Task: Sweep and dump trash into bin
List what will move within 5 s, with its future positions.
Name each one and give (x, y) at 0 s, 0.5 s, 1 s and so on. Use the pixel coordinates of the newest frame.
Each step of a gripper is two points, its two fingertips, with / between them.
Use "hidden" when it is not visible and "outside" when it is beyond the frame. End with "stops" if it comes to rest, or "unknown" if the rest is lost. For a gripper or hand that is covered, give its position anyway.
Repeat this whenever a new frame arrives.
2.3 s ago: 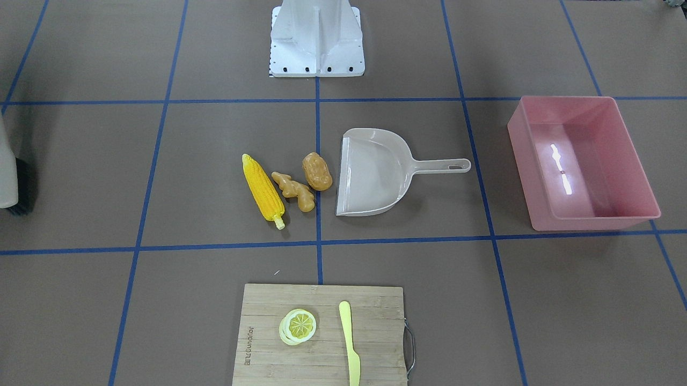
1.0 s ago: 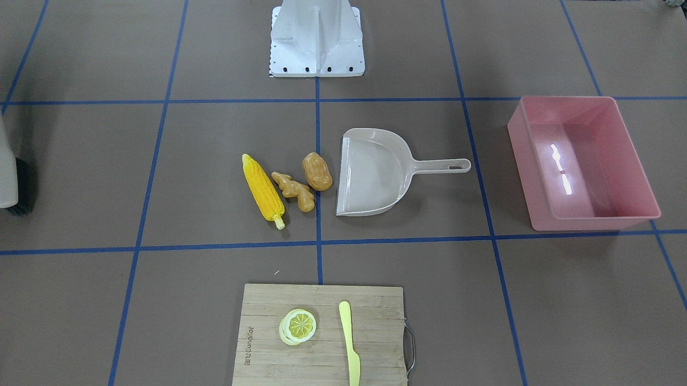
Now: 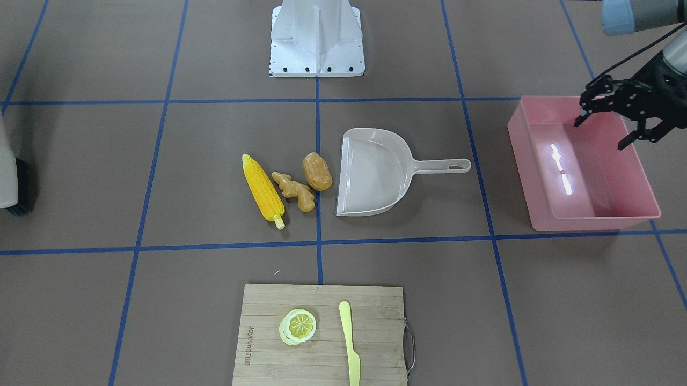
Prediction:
robot's left gripper: (618, 147)/(578, 126) (531, 149)/(500, 118) (498, 177)/(479, 140) (489, 186)/(473, 150) (486, 188)/(470, 153) (489, 188)/(473, 154) (499, 197)/(481, 164) (477, 191)/(465, 157) (458, 183)/(450, 150) (451, 180)/(445, 147) (448, 179)/(442, 145)
robot's right gripper: outside outside outside (3, 138)/outside (39, 111)/outside (31, 99)/outside (18, 103)/outside (20, 123)/outside (24, 134)/outside (30, 127)/outside (32, 124)/outside

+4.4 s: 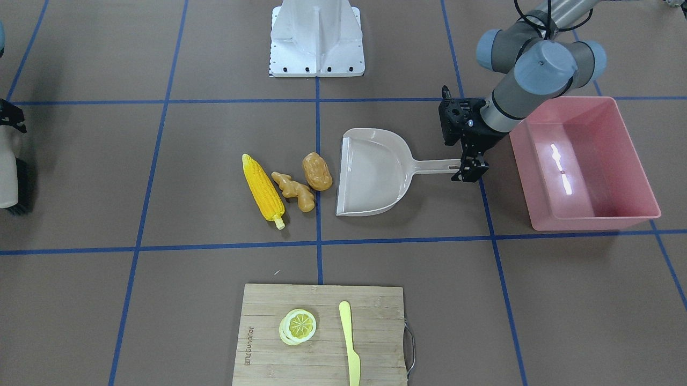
white brush with black bristles: (9, 175) (9, 173) (10, 172) (16, 178) (25, 192) (37, 203) (87, 194) (138, 184) (187, 175) (201, 177) (215, 180)
robot's left gripper: (452, 180)/(446, 147) (448, 179)/(442, 145) (446, 179)/(441, 146) (440, 178)/(436, 146) (438, 177)/(434, 144) (432, 181)/(429, 147) (430, 185)/(427, 152) stops
robot's right gripper: (28, 129)/outside (32, 124)/outside (20, 128)/(5, 133) (17, 128)/(6, 131) (35, 133)/(23, 136) (65, 158)/(53, 160) (126, 160)/(115, 162) (177, 133)/(166, 136) (194, 129)/(185, 132) (206, 138)/(196, 141) (222, 142)/(213, 145)

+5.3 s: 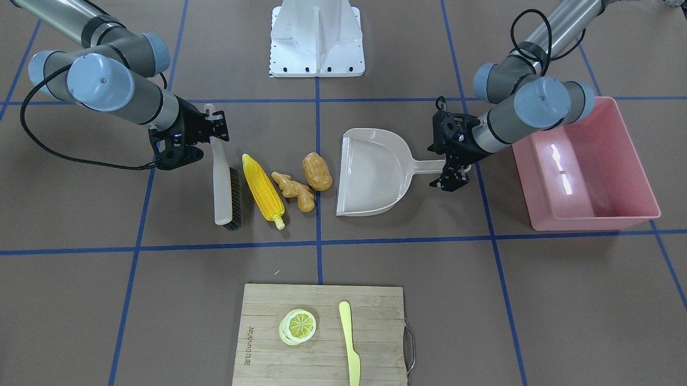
yellow corn cob: (263, 190) (263, 190) (267, 189) (270, 188) (274, 188) (283, 184) (295, 183) (307, 182) (319, 181) (329, 178) (338, 176)
ginger root: (295, 191) (295, 191) (296, 191) (298, 190) (299, 190) (306, 188) (318, 187) (331, 186) (343, 185) (355, 183) (362, 183)
brown potato: (317, 172) (317, 172) (317, 172) (317, 172) (317, 172) (323, 170) (331, 166) (339, 161) (343, 154) (345, 146) (355, 147)
white brush with black bristles: (224, 181) (231, 178) (238, 177) (244, 177) (250, 176) (259, 172) (272, 173) (285, 174) (297, 172) (307, 169) (314, 164)
robot's right gripper: (230, 138)/(221, 141) (236, 136)/(227, 139) (239, 137)/(230, 140) (246, 141)/(237, 143) (257, 137)/(248, 139) (268, 132)/(259, 134) (277, 130)/(267, 133) (294, 135)/(285, 138) (305, 135)/(296, 137) (314, 130)/(305, 132) (324, 124)/(315, 127)

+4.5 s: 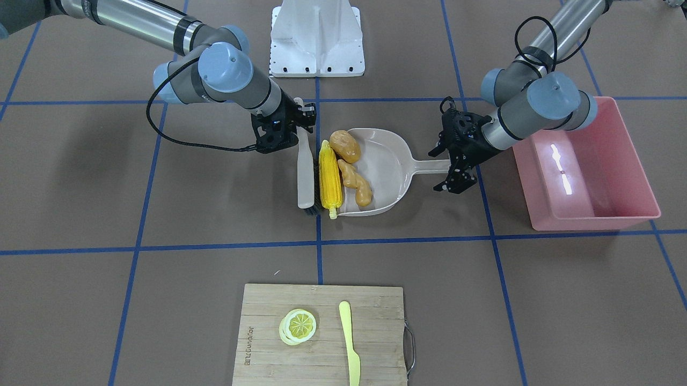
yellow corn cob: (330, 178) (338, 176) (347, 173) (355, 171) (360, 171) (361, 172) (361, 172) (360, 173) (347, 176) (334, 179) (306, 188)
ginger root: (355, 183) (363, 183) (370, 183) (378, 183) (382, 183) (383, 183) (383, 183) (383, 183) (380, 184) stops
brown potato: (345, 146) (356, 147) (367, 147) (379, 148) (383, 149) (384, 149) (385, 150) (386, 150) (383, 153) stops
white brush with black bristles: (307, 168) (315, 163) (323, 158) (331, 153) (341, 149) (344, 147) (347, 144) (347, 142) (334, 142) (322, 142) (305, 141)
robot's left gripper: (433, 190)/(428, 158) (435, 190)/(429, 158) (436, 190)/(430, 158) (437, 190)/(432, 158) (438, 189)/(432, 158) (435, 186)/(430, 161) (434, 186)/(430, 161) (433, 184)/(429, 161) (430, 178)/(428, 167) stops
robot's right gripper: (314, 129)/(305, 132) (325, 124)/(316, 126) (335, 118)/(326, 120) (345, 112)/(336, 115) (349, 109)/(340, 112) (355, 106)/(347, 109) (365, 99)/(357, 102) (357, 96)/(348, 100) (332, 103)/(323, 106) (330, 105)/(321, 107) (327, 98)/(318, 100)

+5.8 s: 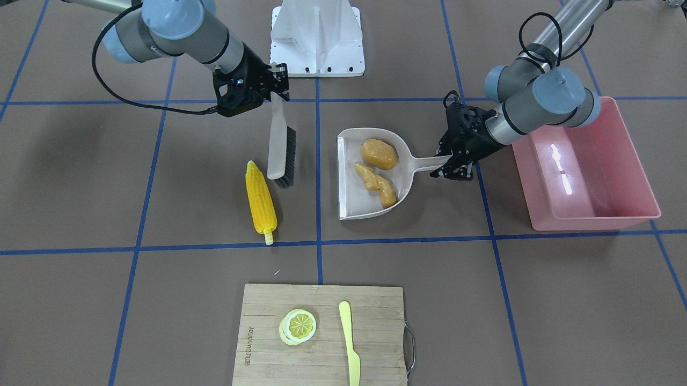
yellow corn cob: (261, 202) (241, 205) (222, 209) (222, 208) (228, 206) (266, 180) (284, 166) (296, 157) (311, 150) (332, 150) (333, 150)
white brush with black bristles: (280, 139) (225, 161) (171, 183) (179, 193) (202, 201) (226, 193) (246, 175) (265, 155) (281, 138) (290, 126) (295, 125)
robot's right gripper: (261, 104)/(252, 108) (198, 110)/(188, 114) (168, 140)/(157, 144) (163, 168)/(152, 171) (199, 163)/(189, 166) (228, 151)/(218, 153) (248, 142)/(239, 144) (272, 115)/(262, 118) (284, 93)/(275, 97) (294, 91)/(285, 94) (297, 93)/(288, 96)

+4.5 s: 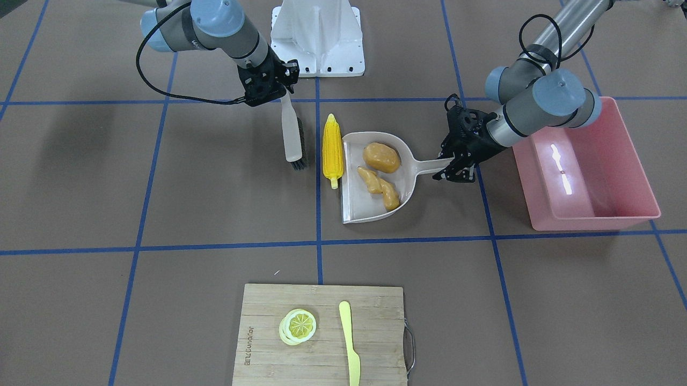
yellow corn cob: (333, 150) (334, 150) (335, 150) (338, 151) (344, 152) (354, 153) (361, 153) stops
ginger root: (380, 188) (381, 187) (382, 186) (383, 185) (384, 184) (387, 183) (389, 182) stops
white brush with black bristles: (291, 125) (296, 125) (304, 126) (315, 128) (325, 131) (334, 135) (339, 136) (340, 134) (340, 133) (336, 134) (334, 135)
robot's right gripper: (294, 91)/(285, 94) (297, 93)/(289, 96) (314, 98)/(306, 101) (333, 100)/(324, 103) (343, 100)/(335, 103) (347, 104)/(338, 107) (347, 104)/(338, 106) (351, 100)/(342, 102) (351, 99)/(342, 101) (347, 98)/(337, 100) (346, 97)/(336, 99)

